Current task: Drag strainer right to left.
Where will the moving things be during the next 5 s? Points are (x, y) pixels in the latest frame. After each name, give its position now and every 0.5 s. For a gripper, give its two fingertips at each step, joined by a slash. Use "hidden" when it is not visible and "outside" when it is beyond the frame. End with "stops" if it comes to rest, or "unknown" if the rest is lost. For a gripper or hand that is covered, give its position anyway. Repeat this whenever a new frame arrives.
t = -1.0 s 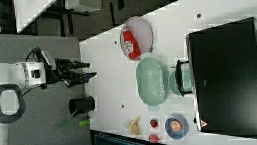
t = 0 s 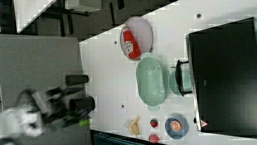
green strainer: (150, 82) (150, 82) (149, 82) (148, 82) (144, 83) (139, 85) (131, 88) (125, 86) (119, 84) (114, 84) (108, 86)
robot gripper: (85, 88)/(91, 115) (106, 84)/(111, 107) (128, 80)/(131, 99) (146, 77)/(148, 92) (141, 78)/(143, 93) (135, 80)/(137, 95) (128, 82)/(129, 96) (123, 79)/(124, 94) (118, 77)/(119, 91) (113, 78)/(113, 91) (107, 80)/(108, 93)

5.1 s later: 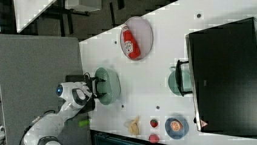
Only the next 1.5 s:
robot gripper: (106, 81)/(106, 93) (91, 81)/(94, 94) (76, 81)/(81, 95) (63, 81)/(70, 95)

